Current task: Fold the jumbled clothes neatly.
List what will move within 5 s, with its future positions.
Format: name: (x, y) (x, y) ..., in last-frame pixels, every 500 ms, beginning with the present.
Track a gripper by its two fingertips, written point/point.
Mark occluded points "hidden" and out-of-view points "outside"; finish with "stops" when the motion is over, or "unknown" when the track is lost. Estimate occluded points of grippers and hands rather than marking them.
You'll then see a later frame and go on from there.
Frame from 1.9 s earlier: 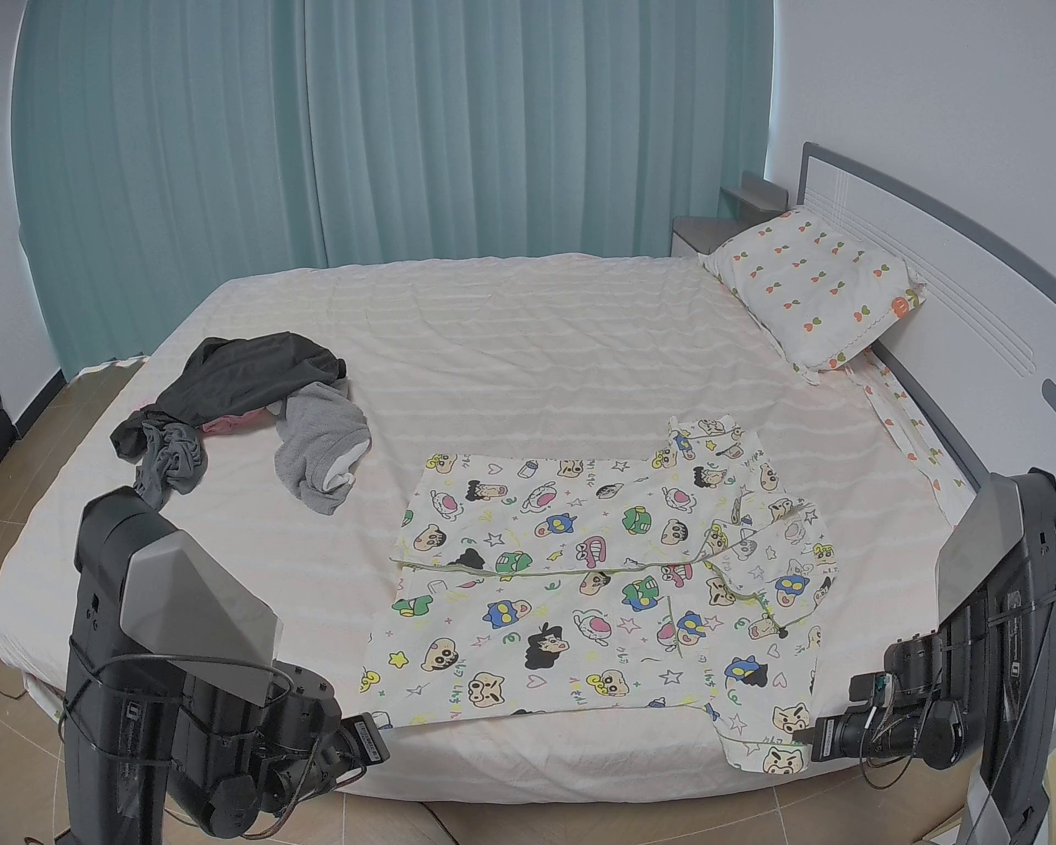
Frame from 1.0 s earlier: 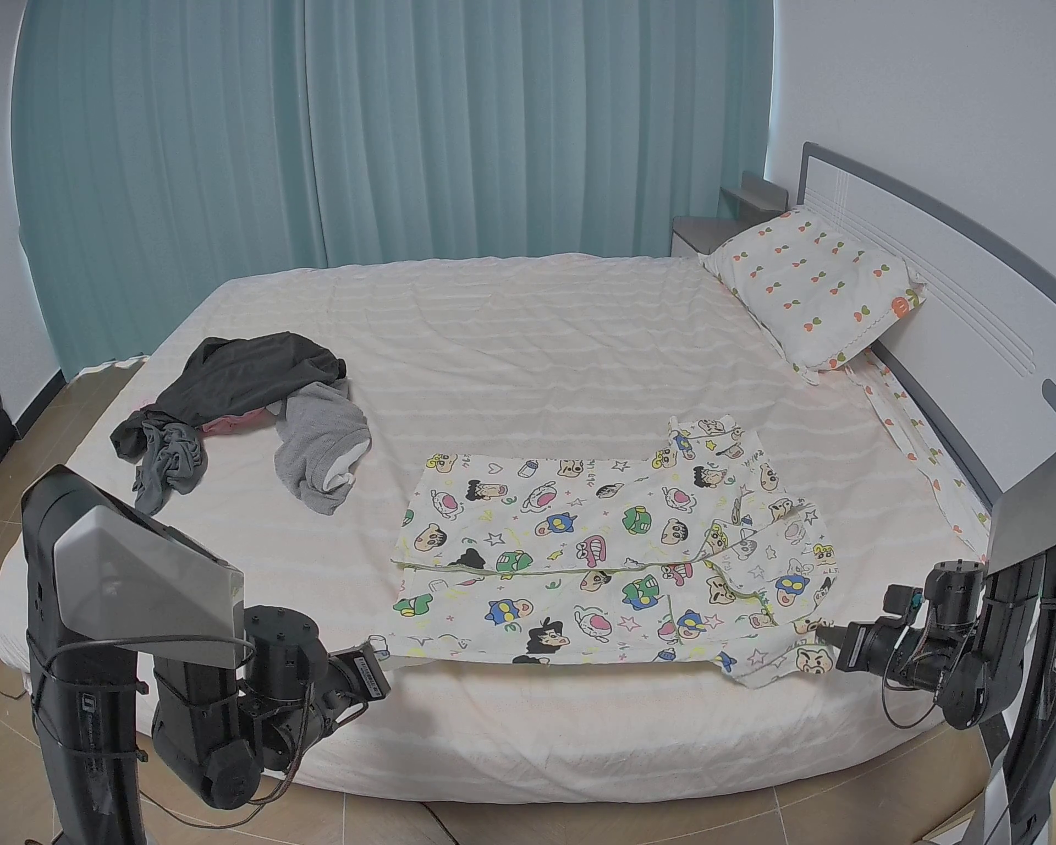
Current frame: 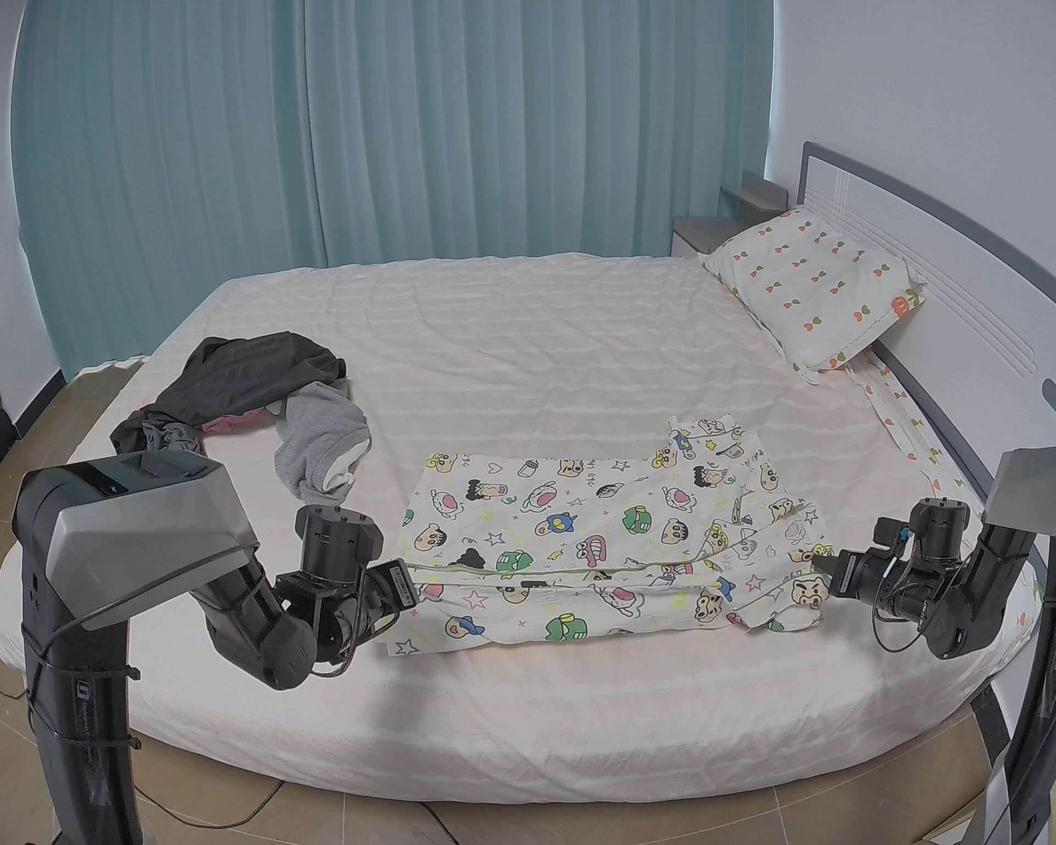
robot's left gripper: (384, 575)/(387, 574) (389, 561)/(392, 560) (403, 560)/(406, 559) (410, 553)/(413, 552) (412, 556)/(415, 554) (416, 552)/(419, 551) (392, 561)/(445, 539) (376, 554)/(437, 524) (359, 548)/(416, 506) (337, 598)/(390, 548) (338, 648)/(377, 593)
robot's right gripper: (815, 555)/(818, 556) (804, 546)/(806, 547) (797, 539)/(799, 539) (795, 537)/(797, 537) (791, 542)/(794, 543) (791, 545)/(793, 546) (792, 545)/(794, 545) (786, 530)/(820, 540) (799, 502)/(842, 533) (774, 504)/(814, 551) (750, 537)/(789, 587)

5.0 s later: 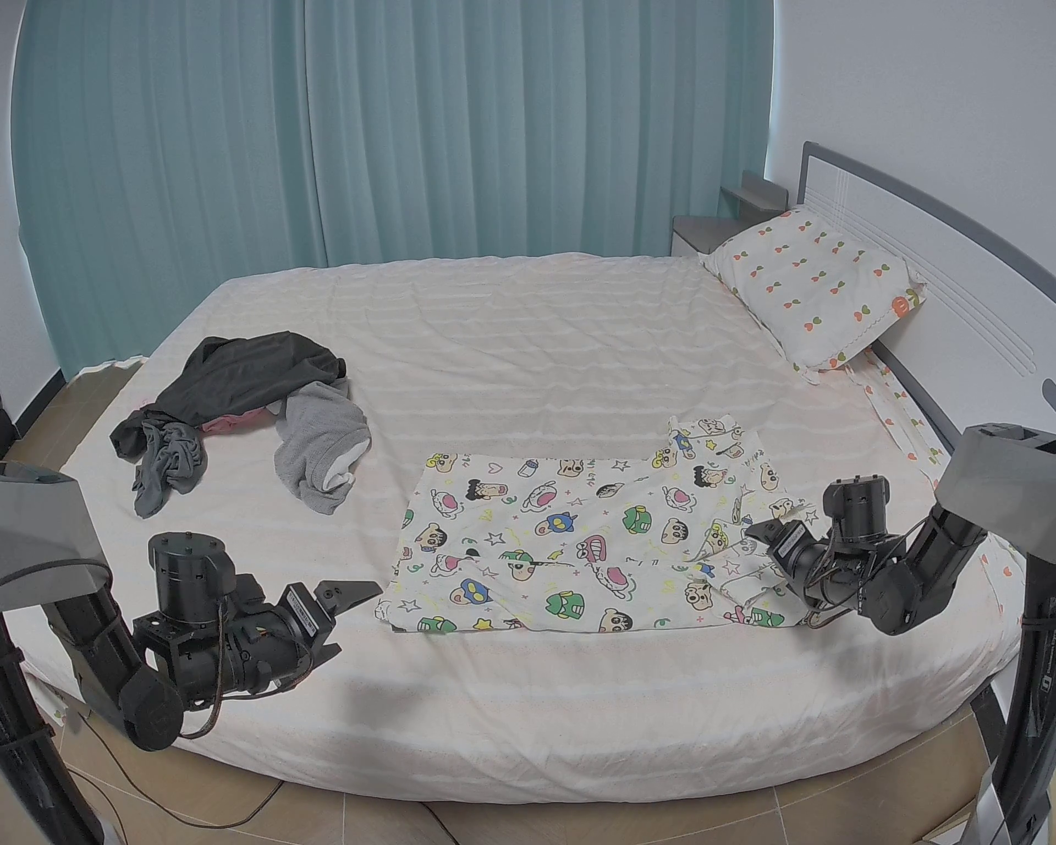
robot's left gripper: (338, 648)/(377, 593) (351, 647)/(388, 589) (367, 651)/(408, 596) (366, 655)/(408, 600) stops
robot's right gripper: (750, 537)/(789, 587) (743, 548)/(782, 596) (739, 539)/(778, 587) (762, 573)/(764, 575) (768, 566)/(769, 568) (774, 570)/(776, 572) (774, 566)/(777, 568) (774, 547)/(776, 549) (775, 551)/(778, 552) (755, 587)/(780, 603) (736, 569)/(795, 611)

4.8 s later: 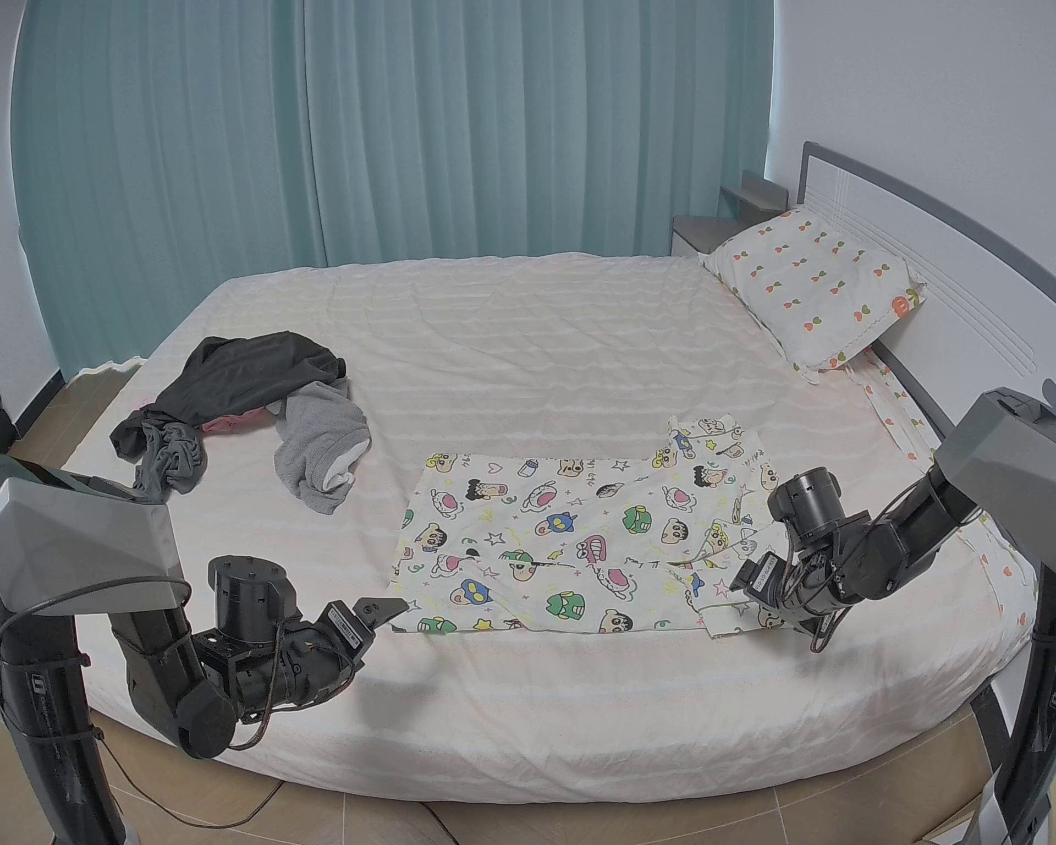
white cartoon-print pajama shirt: (614, 543) (614, 543) (614, 543) (614, 543) (615, 553) (622, 594) (625, 616) (599, 617) (573, 627) (574, 654) (574, 654)
robot's left gripper: (361, 661)/(404, 606) (360, 662)/(403, 608) (361, 664)/(403, 610) (367, 643)/(407, 591) (365, 674)/(406, 625) (364, 680)/(409, 635) (369, 682)/(415, 637) (370, 682)/(416, 637) (370, 680)/(416, 636) (364, 671)/(409, 626) (336, 593)/(389, 563)
robot's right gripper: (737, 585)/(797, 624) (729, 526)/(779, 573) (737, 538)/(782, 580) (713, 510)/(767, 554) (697, 525)/(751, 565) (685, 541)/(742, 579) stops

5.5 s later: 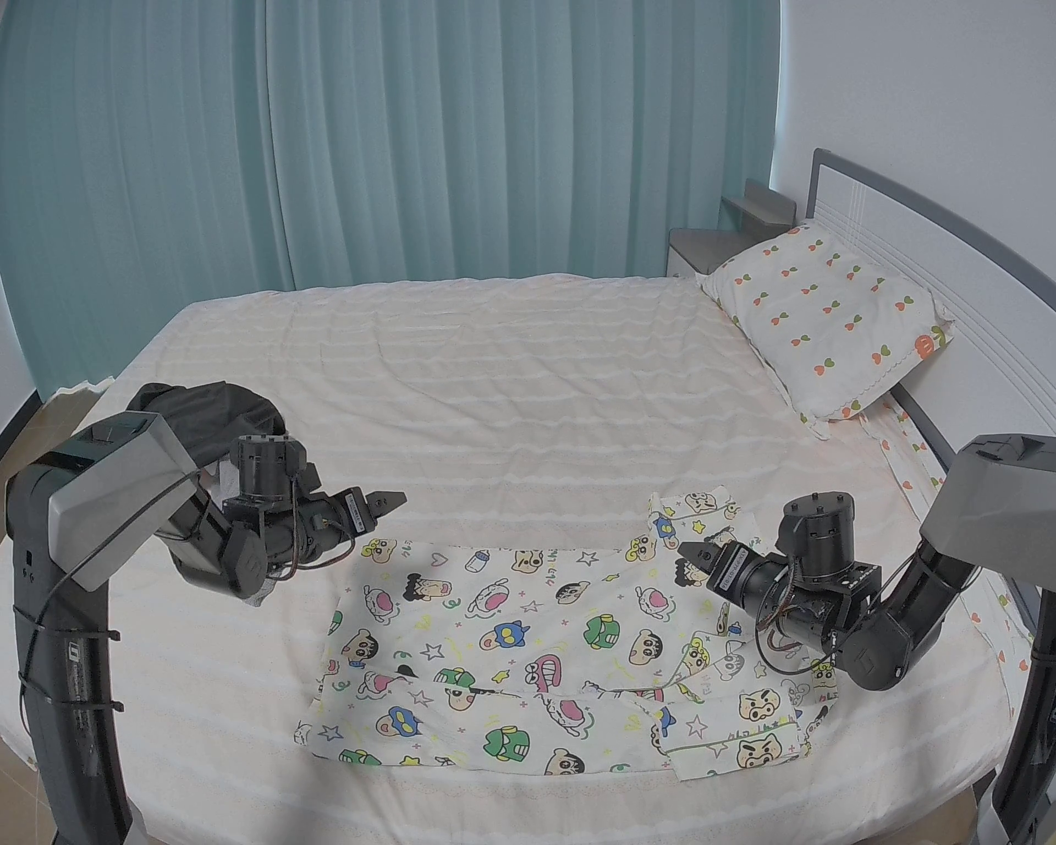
robot's left gripper: (347, 521)/(403, 500) (355, 551)/(411, 539) (359, 561)/(414, 549) (387, 560)/(397, 558) (381, 549)/(384, 548) (374, 532)/(377, 531) (373, 527)/(376, 526) (374, 530)/(377, 529) (366, 526)/(369, 526) (361, 528)/(364, 527) (358, 515)/(361, 514)
robot's right gripper: (685, 549)/(742, 585) (683, 567)/(741, 601) (684, 570)/(741, 603) (700, 548)/(758, 578) (738, 495)/(793, 524) (723, 492)/(775, 519) (706, 511)/(757, 534) (712, 529)/(725, 534) (723, 530)/(725, 532) (729, 489)/(731, 491) (747, 487)/(749, 489)

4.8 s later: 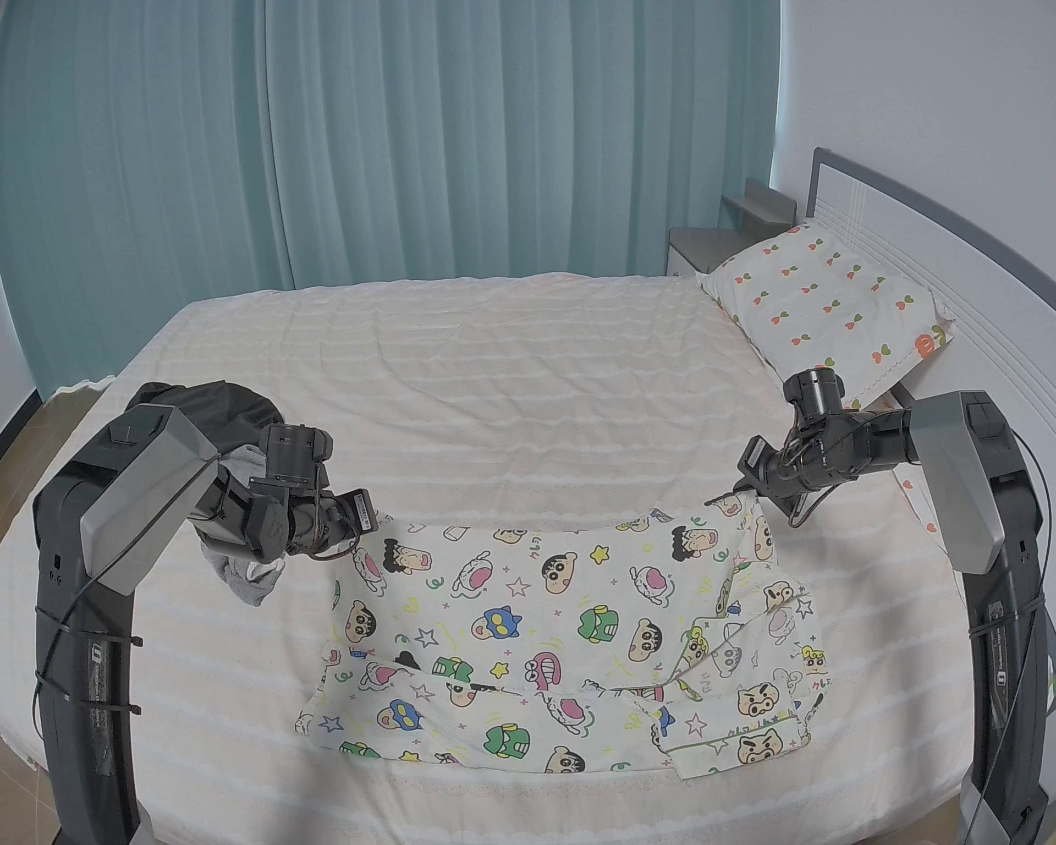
white cartoon-print pajama shirt: (569, 640) (569, 644) (569, 649) (569, 650) (569, 650) (568, 649) (564, 655) (564, 671) (564, 681) stops
robot's left gripper: (359, 518)/(361, 517) (360, 524)/(362, 523) (361, 523)/(364, 522) (361, 523)/(364, 522) (361, 522)/(364, 522) (359, 523)/(362, 522) (353, 531)/(357, 530) (352, 560)/(355, 560) (346, 589)/(349, 589) (346, 616)/(350, 615) (348, 633)/(351, 632)
robot's right gripper: (742, 488)/(744, 490) (746, 492)/(748, 494) (717, 509)/(750, 531) (694, 521)/(740, 546) (716, 537)/(718, 538) (734, 529)/(736, 530) (738, 555)/(740, 556) (735, 596)/(737, 597) (737, 625)/(739, 625) (743, 648)/(746, 648) (747, 659)/(749, 658)

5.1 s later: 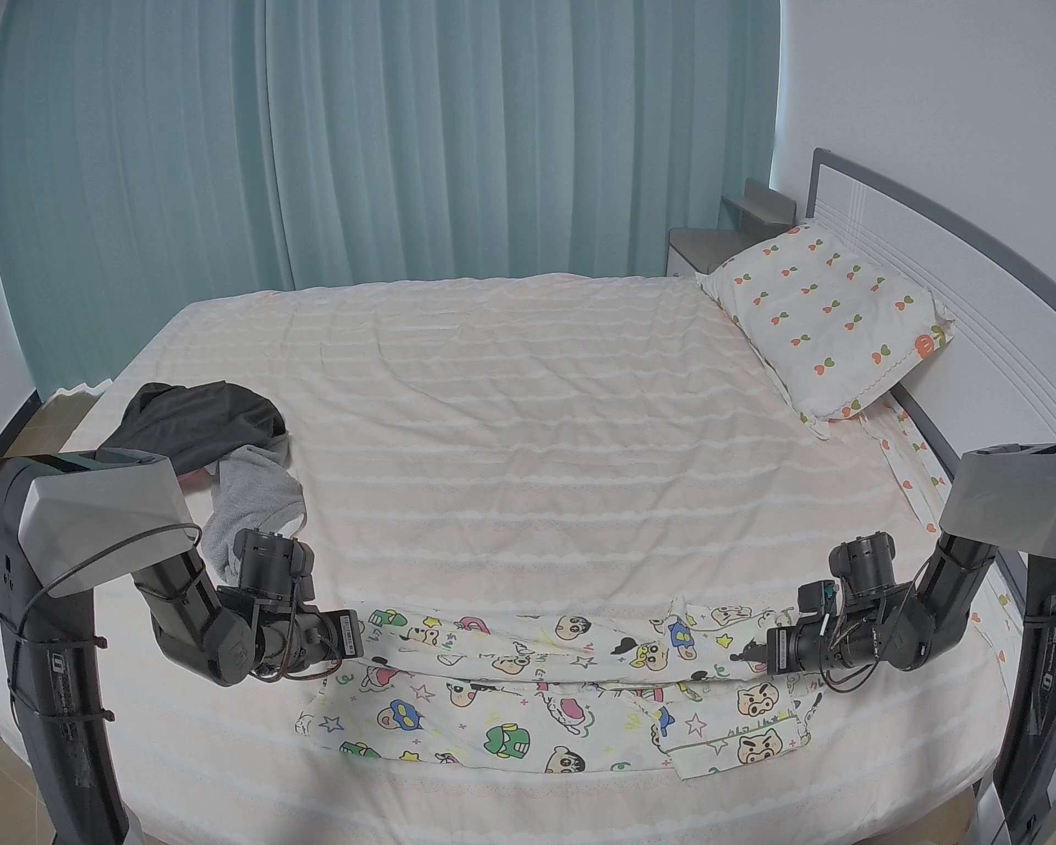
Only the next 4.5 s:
robot's left gripper: (349, 637)/(352, 637) (354, 654)/(357, 654) (356, 653)/(359, 653) (320, 660)/(388, 655) (306, 644)/(367, 618) (305, 642)/(344, 592) (305, 659)/(333, 602) (314, 686)/(345, 631) (318, 691)/(350, 637) (318, 691)/(350, 638)
robot's right gripper: (746, 653)/(749, 653) (745, 673)/(748, 672) (748, 680)/(751, 680) (727, 684)/(781, 677) (767, 628)/(819, 641) (781, 557)/(830, 598) (731, 513)/(786, 552) (715, 537)/(770, 571) (713, 586)/(771, 611) (714, 631)/(774, 652)

